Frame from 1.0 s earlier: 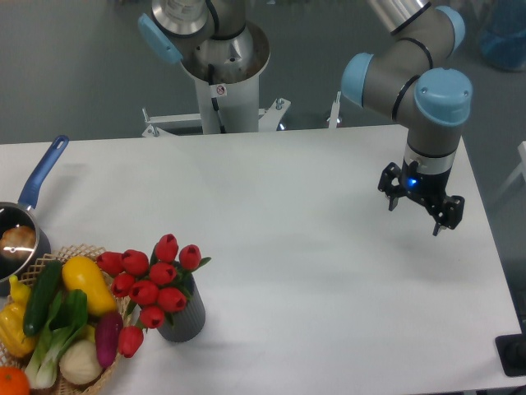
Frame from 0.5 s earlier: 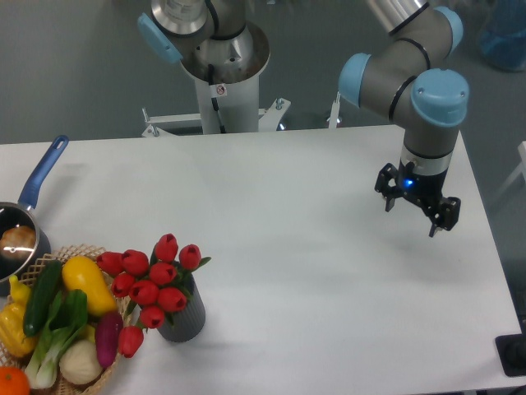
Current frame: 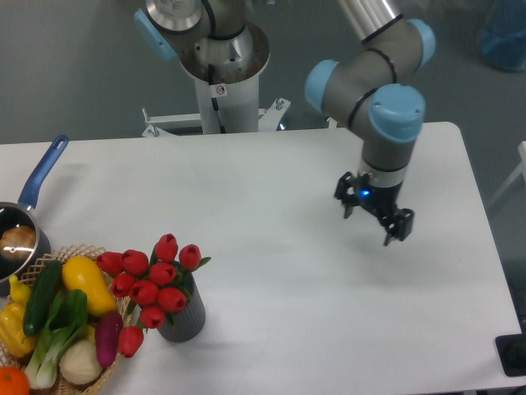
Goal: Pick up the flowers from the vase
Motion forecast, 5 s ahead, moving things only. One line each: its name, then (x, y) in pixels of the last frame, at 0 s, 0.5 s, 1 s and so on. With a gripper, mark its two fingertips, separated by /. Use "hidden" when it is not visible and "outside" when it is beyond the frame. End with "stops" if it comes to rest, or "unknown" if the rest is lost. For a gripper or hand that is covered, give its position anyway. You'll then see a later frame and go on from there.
bouquet of red tulips: (154, 290) (154, 290) (154, 290) (154, 290) (153, 290) (151, 290) (142, 281) (145, 266) (153, 246) (167, 223) (192, 211)
gripper: (383, 239)/(346, 215) (318, 266)/(285, 237) (244, 275)/(211, 241) (206, 286)/(174, 245) (184, 297)/(155, 251) (175, 293)/(154, 260) (161, 275)/(157, 269) (159, 261)/(157, 258) (162, 232)/(160, 230) (175, 213)/(173, 211) (189, 206)/(188, 204)

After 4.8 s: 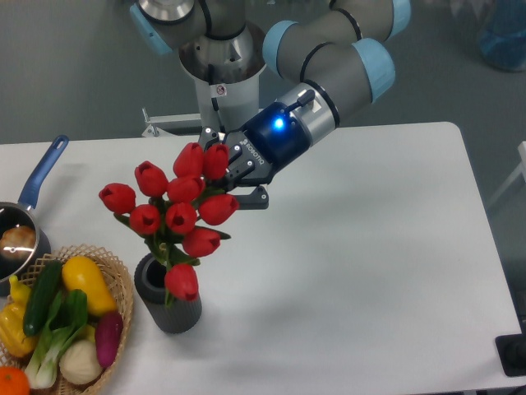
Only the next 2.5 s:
bouquet of red tulips: (175, 216) (213, 205) (271, 206) (347, 230) (388, 255) (393, 262)
gripper: (179, 209)/(178, 208) (206, 203)/(205, 201) (262, 194)/(260, 192) (342, 225)/(342, 225) (391, 241)/(390, 240) (399, 238)/(396, 237)

